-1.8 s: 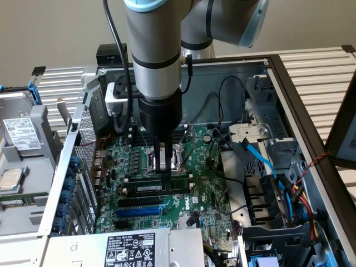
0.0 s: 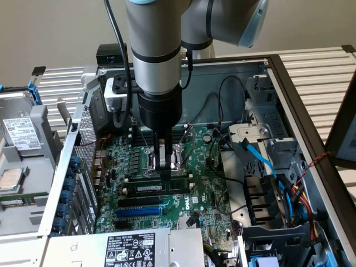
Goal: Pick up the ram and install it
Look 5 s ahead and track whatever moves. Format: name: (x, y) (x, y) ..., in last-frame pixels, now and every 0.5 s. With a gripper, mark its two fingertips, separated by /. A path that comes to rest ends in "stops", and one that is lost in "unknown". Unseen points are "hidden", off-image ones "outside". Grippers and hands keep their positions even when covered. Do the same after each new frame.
black robot gripper: (165, 185)/(165, 176) (165, 181)/(165, 178) (165, 182)/(165, 179) (165, 183)/(165, 181) (163, 183)/(163, 181) (161, 183)/(161, 181) (159, 183)/(159, 181) (157, 184)/(157, 181) stops

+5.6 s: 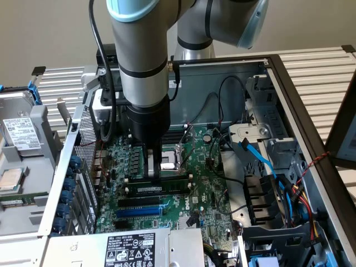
black robot gripper: (156, 185)/(156, 182) (157, 182)/(157, 180) (159, 180)/(159, 178) (160, 179)/(160, 177) stops

